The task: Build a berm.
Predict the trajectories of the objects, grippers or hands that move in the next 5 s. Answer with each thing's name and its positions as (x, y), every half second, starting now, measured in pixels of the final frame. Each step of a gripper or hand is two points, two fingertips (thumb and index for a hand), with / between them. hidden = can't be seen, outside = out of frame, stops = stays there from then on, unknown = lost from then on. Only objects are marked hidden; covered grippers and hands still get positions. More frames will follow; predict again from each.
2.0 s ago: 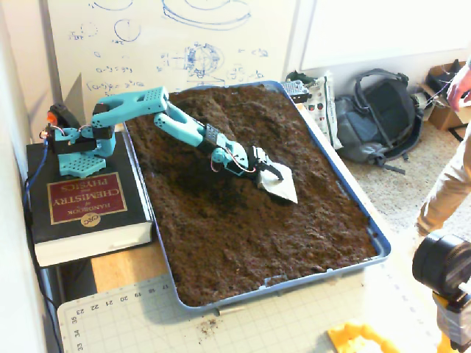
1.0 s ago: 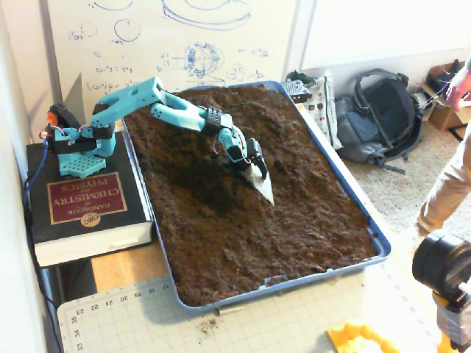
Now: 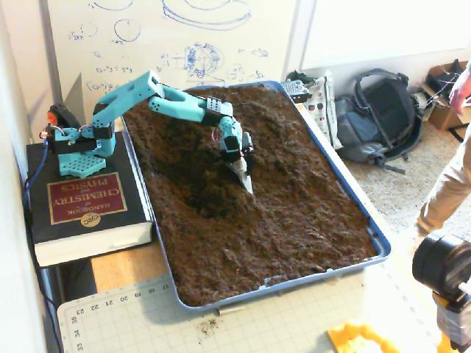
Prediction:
white scraper blade: (242, 173) (273, 154) (274, 152) (274, 151) (269, 151) (259, 152) (246, 152) (247, 143) (254, 131) (261, 118) (257, 124)
robot gripper: (247, 174)/(242, 175) (275, 150)/(271, 154) (276, 149)/(271, 152) (276, 148)/(272, 151) (271, 148)/(267, 151) (262, 149)/(258, 152) (249, 149)/(244, 151) (249, 141)/(245, 143) (256, 129)/(252, 132) (263, 117)/(258, 121) (259, 124)/(255, 126)
human hand: (452, 105)/(459, 115) (452, 104)/(459, 114) (451, 104)/(459, 113) (451, 104)/(458, 113) (450, 103)/(457, 112) (450, 103)/(456, 112) (451, 104)/(458, 113) (453, 106)/(460, 115) (446, 118)/(455, 129) (440, 130)/(450, 143) (428, 132)/(437, 145)

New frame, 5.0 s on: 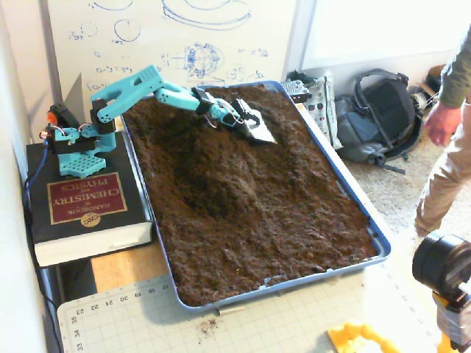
white scraper blade: (257, 124) (242, 129) (235, 124) (235, 114) (218, 121) (198, 133) (177, 144) (185, 142) (189, 136) (198, 120) (204, 109)
robot gripper: (259, 124)/(255, 126) (245, 128)/(241, 129) (239, 123)/(234, 125) (239, 112)/(234, 114) (224, 119)/(219, 120) (205, 131)/(199, 131) (186, 143)/(180, 142) (192, 141)/(186, 141) (196, 136)/(190, 135) (204, 119)/(198, 120) (209, 108)/(204, 109)
human hand: (428, 132)/(437, 145) (439, 127)/(449, 139) outside outside outside outside (464, 140)/(467, 153) (448, 138)/(444, 154) outside outside outside

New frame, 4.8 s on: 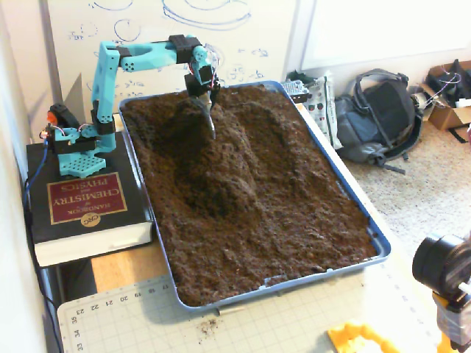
white scraper blade: (205, 111) (202, 107) (182, 138) (180, 164) (190, 168) (199, 156) (208, 141) (218, 124) (196, 145) (184, 162) (187, 175)
robot gripper: (210, 110)/(205, 111) (207, 105)/(202, 107) (188, 135)/(182, 136) (187, 163)/(181, 162) (197, 167)/(191, 167) (206, 156)/(200, 156) (214, 140)/(208, 141) (222, 122)/(217, 124) (202, 141)/(196, 143) (190, 158)/(184, 160) (193, 172)/(188, 173)
human hand: outside (461, 141)/(463, 160) (463, 138)/(462, 153) outside outside outside (459, 129)/(463, 141) (460, 132)/(464, 146) (451, 123)/(448, 138) (449, 120)/(444, 135) (458, 126)/(456, 137)

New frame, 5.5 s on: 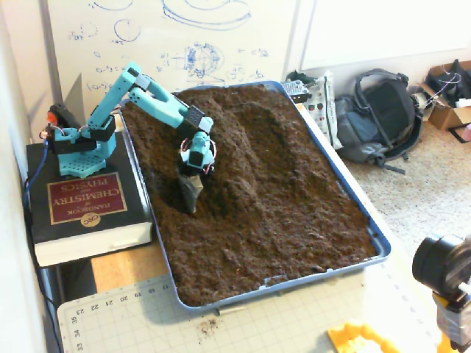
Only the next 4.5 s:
white scraper blade: (190, 188) (201, 184) (213, 169) (226, 138) (204, 110) (161, 129) (151, 143) (151, 149) stops
robot gripper: (197, 186)/(191, 186) (208, 181)/(202, 182) (219, 166)/(213, 168) (232, 137)/(226, 138) (209, 107)/(203, 110) (167, 127)/(161, 129) (157, 142)/(151, 144) (156, 149)/(151, 151) stops
human hand: (466, 132)/(468, 140) (463, 128)/(464, 140) (458, 128)/(460, 142) (452, 132)/(455, 146) (450, 131)/(453, 144) (456, 129)/(459, 141) (456, 132)/(459, 146) (458, 134)/(460, 149) (463, 134)/(467, 147) (467, 139)/(470, 150)

